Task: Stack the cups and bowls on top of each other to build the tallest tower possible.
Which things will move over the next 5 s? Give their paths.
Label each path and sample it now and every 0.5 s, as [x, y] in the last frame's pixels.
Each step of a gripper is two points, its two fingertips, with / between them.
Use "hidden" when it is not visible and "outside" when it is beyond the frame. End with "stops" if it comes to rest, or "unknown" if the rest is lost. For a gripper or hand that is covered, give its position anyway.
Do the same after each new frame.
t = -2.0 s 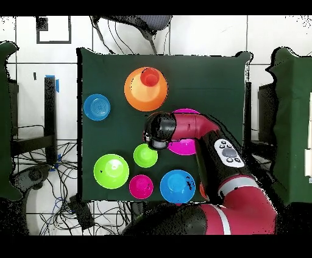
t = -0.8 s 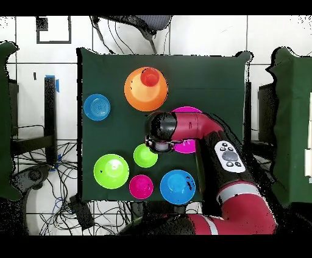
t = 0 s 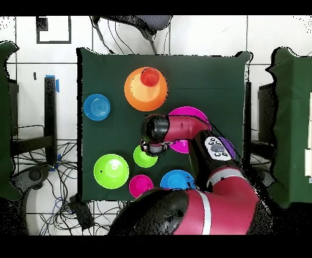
small green bowl: [145, 156] [144, 156] [144, 156] [141, 156] [142, 151] [152, 139] [168, 125] [184, 107] [192, 88] [191, 79] [181, 74]
gripper: [150, 151]/[159, 152] [147, 153]/[156, 153] [147, 153]/[155, 153] [151, 152]/[151, 152] [152, 150]/[152, 150] [160, 141]/[160, 141] [180, 131]/[180, 131] [201, 114]/[201, 114] [210, 94]/[210, 94] [206, 87]/[206, 87] [195, 81]/[195, 81]

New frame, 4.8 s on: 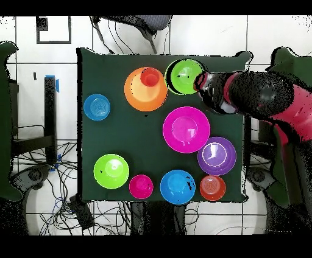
small green bowl: [184, 77] [177, 69] [174, 58] [172, 46] [167, 37] [163, 36] [156, 36] [144, 37] [126, 49] [131, 59] [137, 66]
gripper: [198, 84]/[198, 84] [191, 76]/[191, 76] [187, 63]/[187, 63] [187, 52]/[187, 52] [180, 43]/[180, 43] [173, 44]/[173, 44] [171, 44]/[171, 44] [157, 41]/[157, 41] [139, 56]/[139, 56] [144, 69]/[144, 69] [151, 72]/[151, 72]

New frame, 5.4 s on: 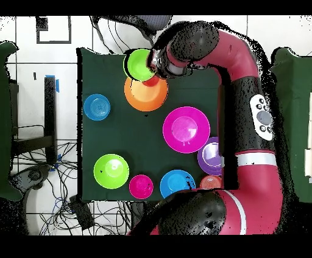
small green bowl: [140, 65] [143, 65] [147, 68] [149, 70] [149, 71] [150, 72] [149, 74] [148, 76] [148, 74] stops
gripper: [154, 70]/[154, 70] [157, 71]/[157, 71] [161, 74]/[161, 74] [162, 75]/[162, 75] [162, 76]/[162, 76] [162, 77]/[162, 77] [161, 79]/[161, 79] [160, 82]/[160, 82] [161, 79]/[161, 79] stops

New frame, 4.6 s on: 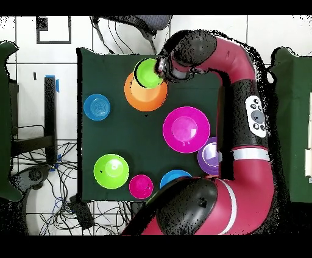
gripper: [162, 77]/[162, 77] [162, 77]/[162, 77] [157, 77]/[166, 80] [157, 77]/[166, 81] [157, 76]/[167, 80] [159, 70]/[169, 74] [165, 71]/[176, 75] [185, 83]/[196, 87] [206, 98]/[217, 101] [212, 101]/[223, 104] [208, 103]/[219, 106]

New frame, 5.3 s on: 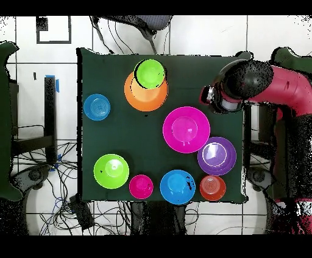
gripper: [207, 103]/[217, 106] [198, 110]/[208, 112] [195, 118]/[204, 120] [194, 119]/[204, 121] [195, 120]/[204, 122] [194, 126]/[203, 127] [186, 133]/[195, 132] [181, 132]/[190, 131] [177, 125]/[186, 124] [171, 120]/[180, 118] [170, 118]/[179, 117]

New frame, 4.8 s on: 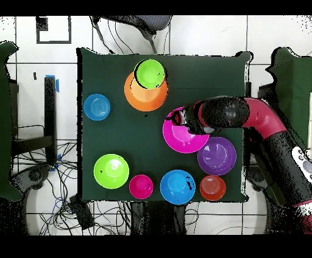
gripper: [170, 119]/[179, 117] [170, 118]/[179, 117] [167, 115]/[176, 114] [154, 109]/[163, 106] [142, 107]/[152, 103] [130, 110]/[139, 106] [120, 120]/[129, 116] [124, 128]/[133, 125] [128, 133]/[137, 130] [125, 135]/[134, 133] [121, 140]/[130, 138]

